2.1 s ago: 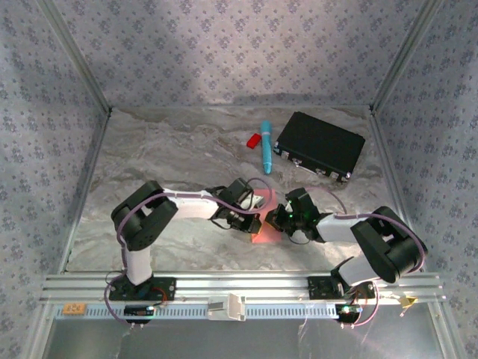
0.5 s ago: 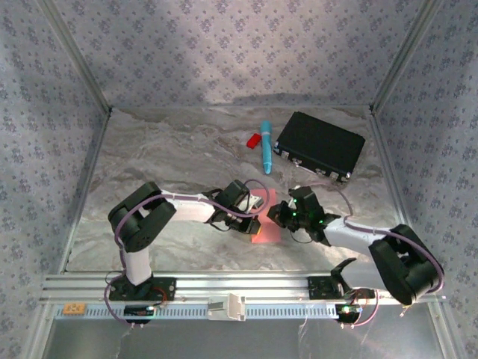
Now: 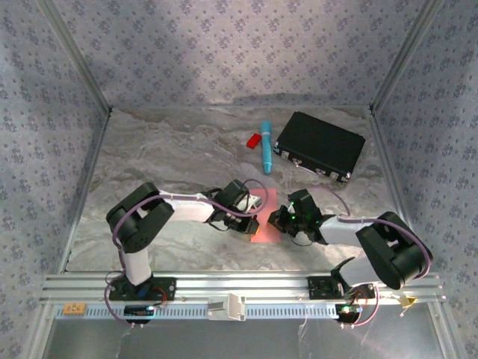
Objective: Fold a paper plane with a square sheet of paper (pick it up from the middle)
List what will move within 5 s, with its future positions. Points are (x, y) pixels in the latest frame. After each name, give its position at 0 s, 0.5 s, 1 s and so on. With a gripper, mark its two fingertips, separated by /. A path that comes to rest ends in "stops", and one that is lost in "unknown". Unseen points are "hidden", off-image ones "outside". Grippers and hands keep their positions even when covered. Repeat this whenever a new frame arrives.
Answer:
robot's right gripper: (269, 220)/(269, 220) (269, 220)/(269, 220) (269, 219)/(269, 219) (257, 228)/(257, 228) (264, 222)/(265, 222) (262, 218)/(263, 218) (266, 213)/(266, 213) (274, 201)/(274, 201) (267, 215)/(267, 215) stops

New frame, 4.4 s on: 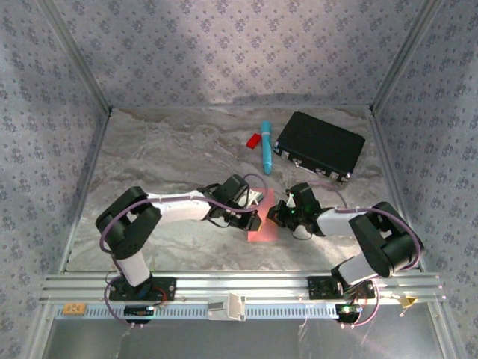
robot's left gripper: (259, 228)/(260, 228) (259, 232)/(259, 232) (251, 237)/(252, 237) (253, 226)/(254, 227) (254, 222)/(255, 222) (253, 225)/(253, 225) (253, 225)/(253, 225) (253, 225)/(253, 225) (254, 225)/(254, 225) (253, 225)/(253, 225) (250, 213)/(253, 214)
robot's right gripper: (267, 216)/(267, 216) (267, 216)/(268, 216) (267, 216)/(268, 216) (267, 211)/(268, 212) (271, 221)/(277, 224) (268, 230)/(275, 235) (264, 220)/(272, 226) (267, 213)/(273, 219) (267, 212)/(272, 216) stops

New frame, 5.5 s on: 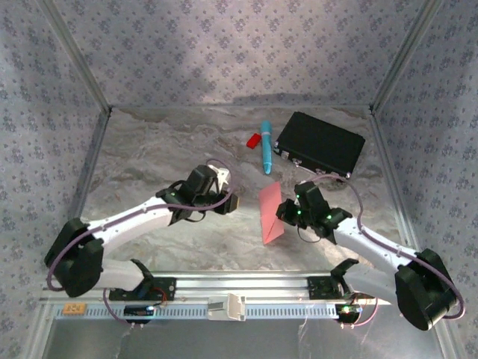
pink paper sheet: (271, 212) (276, 207) (269, 208) (259, 213) stops
robot's left gripper: (230, 200)/(236, 201) (209, 193)/(220, 194) (173, 192)/(190, 189) (157, 199)/(174, 193) (206, 202)/(216, 201) (232, 210)/(240, 208) (241, 218)/(248, 215) (243, 219)/(248, 217) (245, 219)/(249, 217) (246, 218)/(249, 217) (245, 216)/(245, 216)
robot's right gripper: (278, 212)/(278, 212) (285, 204)/(285, 204) (268, 204)/(268, 204) (243, 213)/(253, 212) (271, 214)/(273, 215) (267, 218)/(268, 218) stops

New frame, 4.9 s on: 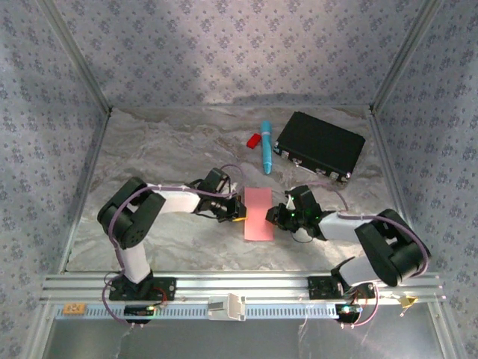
pink paper sheet: (258, 215) (251, 212) (250, 211) (250, 211) (250, 211) (249, 211) (249, 210) (247, 211) (244, 213) (241, 216) (241, 217)
robot's left gripper: (247, 217)/(247, 217) (240, 214)/(240, 214) (239, 214)/(239, 214) (239, 214)/(239, 214) (239, 213)/(239, 213) (239, 214)/(239, 214) (238, 214)/(238, 214) (224, 205)/(232, 201) (225, 203)/(231, 200) (239, 199)/(240, 199) (240, 206)/(241, 206)
robot's right gripper: (266, 217)/(268, 219) (251, 216)/(263, 214) (237, 242)/(245, 229) (238, 236)/(244, 225) (241, 233)/(244, 227) (241, 231)/(244, 227) (243, 228)/(244, 228) (242, 228)/(242, 228) (238, 228)/(238, 228) (233, 232)/(233, 232) (234, 229)/(235, 229)

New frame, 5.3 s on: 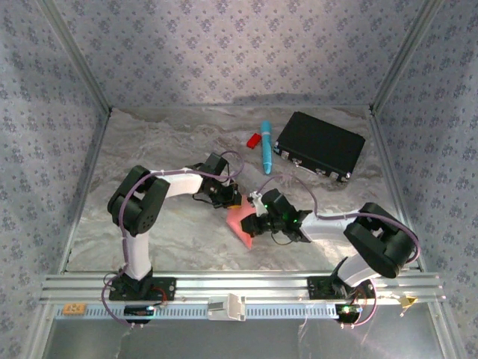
robot's left gripper: (240, 206)/(241, 206) (239, 206)/(240, 206) (238, 207)/(239, 207) (238, 207)/(239, 207) (238, 207)/(239, 207) (238, 207)/(239, 207) (237, 206)/(239, 206) (236, 197)/(238, 197) (241, 218)/(241, 218) (243, 220)/(243, 220) (242, 223)/(242, 223)
robot's right gripper: (241, 225)/(241, 224) (246, 223)/(246, 223) (248, 225)/(248, 225) stops

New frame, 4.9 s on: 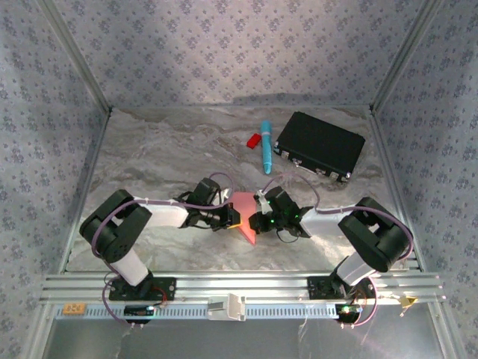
robot's right gripper: (250, 222)/(250, 222) (250, 222)/(250, 222) (250, 222)/(250, 222) (248, 221)/(254, 220) (245, 229)/(246, 229) (238, 232)/(239, 232) (243, 237)/(243, 237) (247, 240)/(248, 240) (251, 243)/(253, 243) (243, 237)/(244, 237) (248, 243)/(249, 243)

